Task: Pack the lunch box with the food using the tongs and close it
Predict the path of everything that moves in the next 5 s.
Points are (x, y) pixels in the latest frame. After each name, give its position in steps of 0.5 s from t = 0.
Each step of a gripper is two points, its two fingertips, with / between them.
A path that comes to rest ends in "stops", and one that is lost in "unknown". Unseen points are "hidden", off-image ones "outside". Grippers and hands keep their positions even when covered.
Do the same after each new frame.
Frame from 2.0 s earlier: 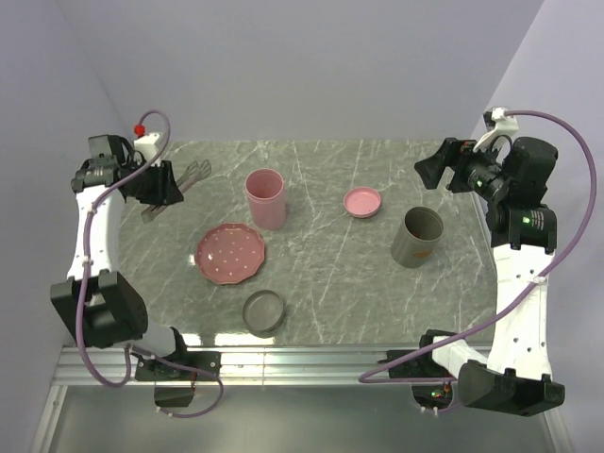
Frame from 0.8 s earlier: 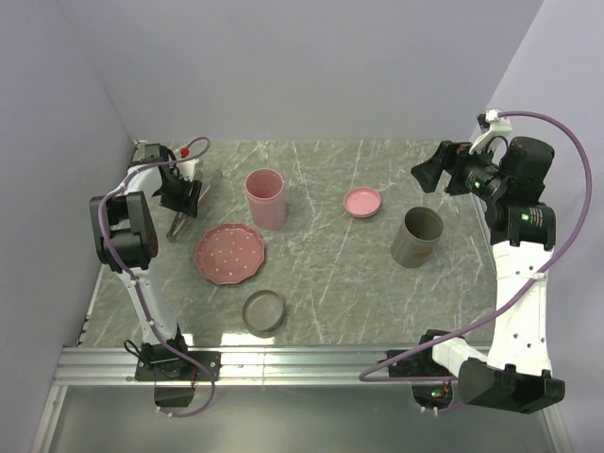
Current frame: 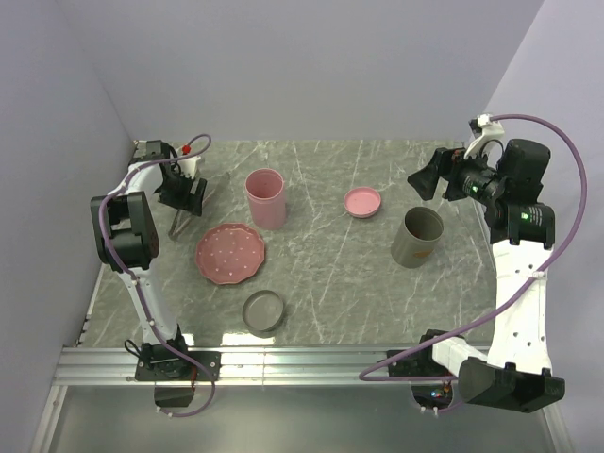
grey lid with brown strap: (263, 311) (263, 311) (263, 311) (263, 311) (263, 311) (263, 311) (265, 311) (279, 285) (305, 213) (309, 173) (312, 160)
robot's left gripper: (180, 208)/(201, 214) (180, 204)/(202, 211) (173, 179)/(197, 187) (190, 216)/(205, 236) (247, 301)/(240, 328) (260, 314)/(252, 334) (258, 325)/(253, 335) (275, 321)/(275, 321) (304, 236)/(304, 236) (310, 188)/(310, 188) (316, 171)/(316, 171)
robot's right gripper: (410, 177)/(440, 172) (408, 180)/(439, 175) (382, 195)/(411, 179) (375, 213)/(401, 194) (373, 222)/(398, 205) (374, 221)/(400, 205) (375, 221)/(401, 205) (375, 222)/(402, 207) (378, 193)/(400, 186) (365, 160)/(369, 162) (347, 144)/(347, 149)

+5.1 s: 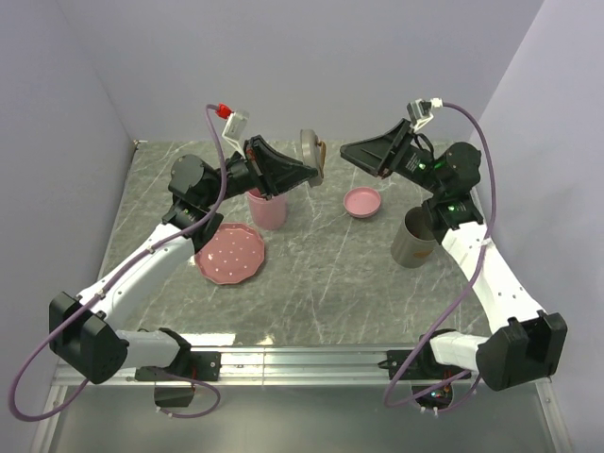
grey lid with brown strap: (312, 158) (315, 158) (318, 160) (325, 160) (351, 167) (404, 190) (426, 214) (426, 219) stops
robot's left gripper: (316, 169)/(316, 169) (319, 170)/(319, 170) (324, 173)/(324, 173) (325, 173)/(325, 173) (306, 169)/(315, 181) (285, 168)/(304, 186) (278, 180)/(299, 198) stops
robot's right gripper: (341, 147)/(341, 152) (327, 155)/(327, 158) (325, 154)/(325, 156) (326, 154)/(326, 154) (357, 151)/(357, 151) (411, 180)/(412, 180) (429, 205)/(430, 205) (425, 210)/(426, 210) (427, 212)/(428, 212) stops

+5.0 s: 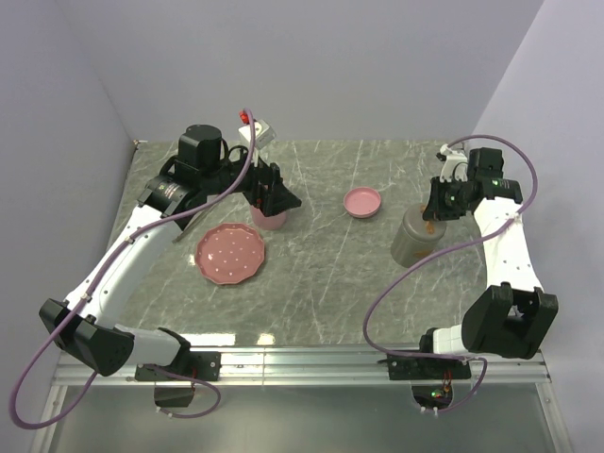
pink lid with brown strap: (362, 202) (362, 202) (362, 202) (362, 202) (362, 202) (362, 202) (362, 202) (362, 202) (363, 202) (363, 202) (363, 190)
robot's left gripper: (282, 180)/(300, 201) (282, 180)/(300, 201) (283, 181)/(300, 202) (283, 181)/(300, 202) (283, 181)/(301, 203) (275, 173)/(290, 189) (264, 167)/(275, 175) (264, 175)/(273, 182) (261, 182)/(269, 189) (257, 182)/(266, 189) (251, 185)/(261, 194)
robot's right gripper: (425, 216)/(426, 216) (423, 219)/(424, 219) (422, 219)/(423, 219) (418, 220)/(427, 219) (421, 213)/(439, 212) (393, 190)/(416, 175) (359, 216)/(372, 196) (356, 223)/(365, 204) (355, 225)/(362, 211) (358, 221)/(359, 219) (349, 204)/(349, 204)

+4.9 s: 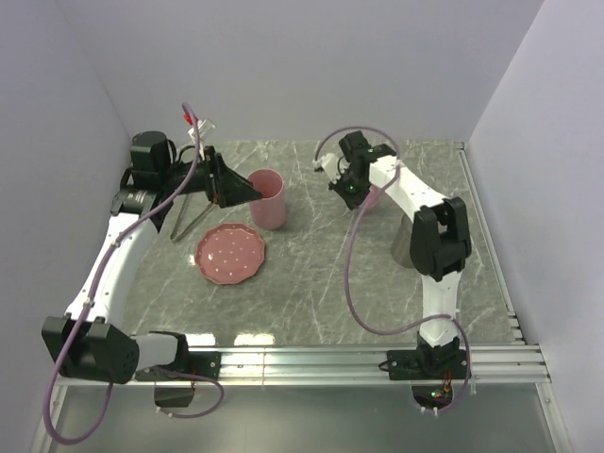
pink lid with brown strap: (363, 194) (357, 153) (351, 144) (327, 148) (315, 152) (311, 152) (307, 153) (306, 153) (305, 154) (306, 154) (298, 151)
robot's left gripper: (252, 185)/(261, 194) (249, 171)/(257, 180) (249, 161)/(254, 166) (275, 165)/(274, 168) (286, 161)/(286, 161) (289, 159)/(290, 158) (296, 162)/(297, 160) (297, 161)/(297, 158) (297, 158)/(297, 156) (298, 157)/(298, 157) (287, 153)/(287, 153)
robot's right gripper: (350, 208)/(350, 208) (343, 163)/(343, 163) (342, 152)/(342, 152) (321, 160)/(321, 160) (311, 161)/(311, 161) (306, 158)/(306, 158) (301, 159)/(301, 159) (300, 160)/(300, 160) (299, 161)/(299, 161) (299, 162)/(299, 162) (296, 171)/(301, 163)

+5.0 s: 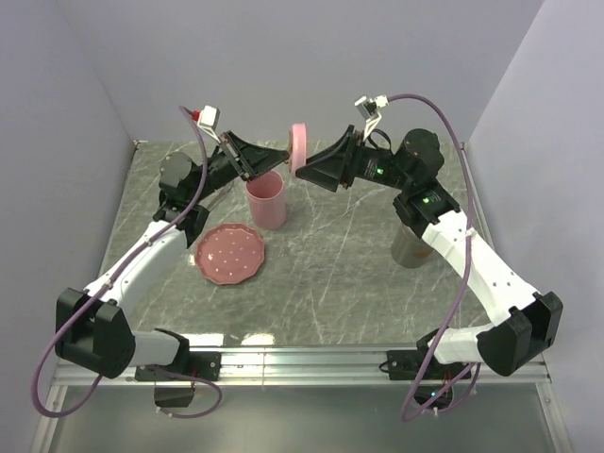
pink lid with brown strap: (298, 151) (279, 140) (257, 153) (264, 174) (266, 182) (267, 185) (275, 190) (286, 211) (294, 239) (305, 246) (332, 250)
pink cylindrical container: (266, 199) (266, 199) (266, 199) (266, 199) (266, 199) (268, 201) (276, 207) (287, 226) (295, 253) (305, 260) (331, 263)
robot's left gripper: (287, 153)/(287, 153) (269, 136)/(269, 136) (253, 151)/(253, 151) (262, 170)/(262, 171) (266, 181)/(266, 181) (267, 184)/(267, 184) (274, 188)/(275, 188) (286, 210)/(286, 211) (292, 240)/(292, 240) (300, 247)/(300, 247) (331, 247)/(331, 247)
robot's right gripper: (296, 171)/(301, 163) (322, 173)/(337, 162) (344, 172)/(362, 162) (344, 175)/(361, 167) (344, 175)/(360, 167) (344, 175)/(360, 167) (349, 177)/(366, 170) (351, 179)/(368, 171) (354, 179)/(371, 171) (365, 174)/(383, 168) (393, 164)/(413, 163)

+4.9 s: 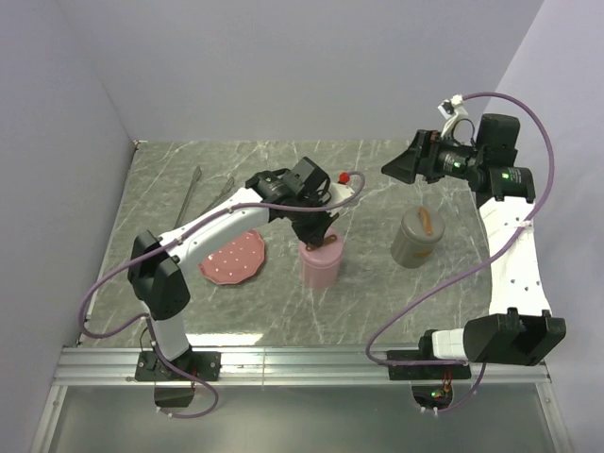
pink lid with brown strap: (322, 246) (365, 259) (400, 268) (408, 267) (415, 266) (420, 265) (416, 264) (415, 263) (415, 263) (415, 263) (421, 264)
pink cylindrical container: (321, 260) (362, 272) (396, 278) (403, 277) (410, 276) (415, 276) (412, 275) (411, 275) (411, 275) (411, 275) (416, 276)
robot's left gripper: (321, 245)/(321, 245) (365, 258)/(365, 258) (401, 264)/(402, 265) (419, 262)/(420, 264) (421, 258)/(425, 264) (415, 245)/(424, 260) (414, 230)/(424, 245) (344, 209)/(355, 218) (289, 186)/(302, 191) (282, 185)/(294, 190) (281, 185)/(293, 190)
robot's right gripper: (383, 168)/(403, 165) (426, 157)/(447, 160) (436, 154)/(458, 156) (437, 152)/(460, 152) (436, 152)/(459, 152) (436, 152)/(460, 150) (436, 160)/(465, 150) (438, 201)/(470, 182) (387, 247)/(408, 222) (374, 279)/(382, 247) (395, 291)/(395, 258)

